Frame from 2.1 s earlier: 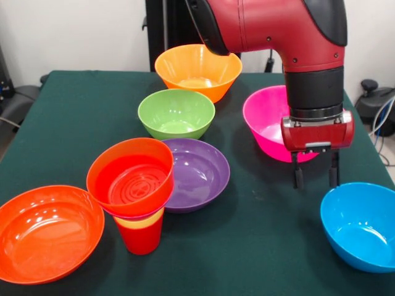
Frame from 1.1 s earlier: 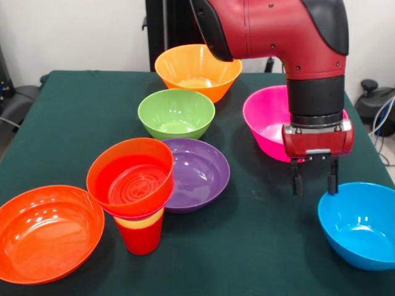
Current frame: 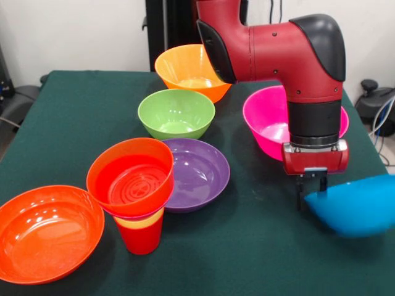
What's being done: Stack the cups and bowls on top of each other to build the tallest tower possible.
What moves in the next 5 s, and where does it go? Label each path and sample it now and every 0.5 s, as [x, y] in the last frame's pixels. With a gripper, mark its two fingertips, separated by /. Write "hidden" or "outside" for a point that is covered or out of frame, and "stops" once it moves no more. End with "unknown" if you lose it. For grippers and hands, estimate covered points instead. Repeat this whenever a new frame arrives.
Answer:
blue bowl: [354, 204] [362, 212] [367, 224] [358, 197] [351, 163] [367, 122] [388, 79] [352, 41] [286, 15] [217, 0] [182, 4]
gripper: [322, 209]/[307, 209] [322, 209]/[317, 209] [324, 207]/[322, 207] [315, 184]/[315, 184] [301, 157]/[301, 157] [323, 117]/[323, 117] [349, 76]/[349, 76] [310, 42]/[310, 42] [231, 6]/[231, 6] outside outside

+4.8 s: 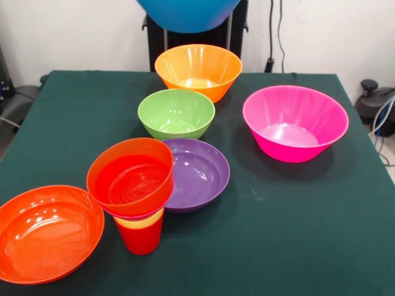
blue bowl: [187, 0] [175, 9] [154, 25] [134, 45] [119, 68] [105, 88] [93, 94] [88, 84] [90, 76] [97, 78] [101, 84]
gripper: outside outside [98, 16]/[98, 16] [78, 35]/[78, 35] [62, 63]/[62, 63] [51, 87]/[51, 87] [41, 91]/[41, 91] [30, 77]/[30, 77] [29, 68]/[29, 68] [38, 72]/[38, 72] [39, 75]/[39, 75]

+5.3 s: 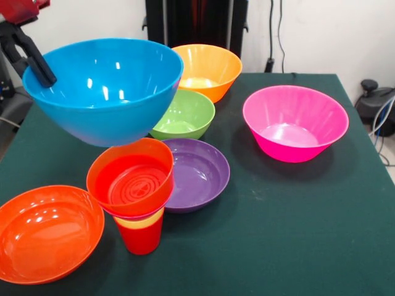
blue bowl: [104, 91] [111, 113] [119, 129] [117, 140] [116, 153] [118, 158] [117, 159] [125, 161] [132, 162] [133, 160] [121, 145]
gripper: [46, 87]/[46, 87] [56, 112]/[56, 112] [68, 128]/[68, 128] [61, 138]/[61, 138] [64, 149]/[64, 149] [64, 154]/[64, 154] [63, 155]/[63, 155] [70, 157]/[70, 157] [80, 159]/[80, 159] [79, 158]/[79, 158] [65, 139]/[65, 139]

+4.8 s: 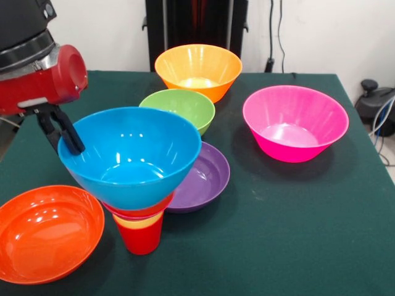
blue bowl: [130, 157] [107, 128] [95, 110] [109, 102] [127, 95] [130, 89] [125, 86] [121, 84] [120, 85] [117, 90] [114, 95]
gripper: [75, 153]/[75, 153] [51, 122]/[51, 122] [34, 98]/[34, 98] [50, 96]/[50, 96] [75, 89]/[75, 89] [78, 84]/[78, 84] [72, 79]/[72, 79] [68, 78]/[68, 78] [67, 79]/[67, 79] [64, 83]/[64, 83] [57, 87]/[57, 87]

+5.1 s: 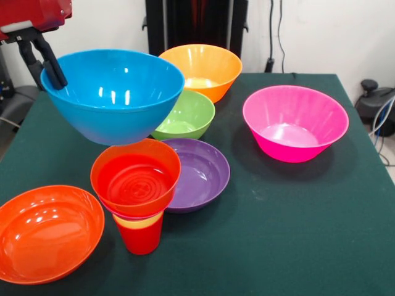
blue bowl: [113, 96] [114, 97] [115, 102] [121, 112] [126, 120] [128, 122] [129, 123] [134, 127] [137, 132] [141, 139] [140, 145]
gripper: [57, 87]/[57, 87] [58, 88]/[58, 88] [57, 92]/[57, 92] [66, 107]/[66, 107] [74, 117]/[74, 117] [75, 118]/[75, 118] [75, 118]/[75, 118] [81, 123]/[81, 123] [86, 129]/[86, 129] [91, 137]/[91, 137] [92, 143]/[92, 143]

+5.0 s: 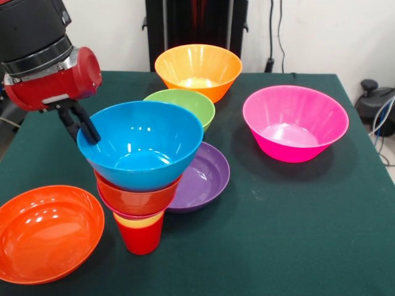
blue bowl: [140, 145] [138, 146] [137, 146] [137, 146] [135, 145] [131, 142] [128, 141] stops
gripper: [92, 143]/[92, 143] [90, 143]/[90, 143] [90, 144]/[90, 144] [89, 144]/[89, 144] [88, 144]/[88, 144] [83, 140]/[83, 140] [78, 137]/[78, 137] [74, 135]/[74, 135] stops

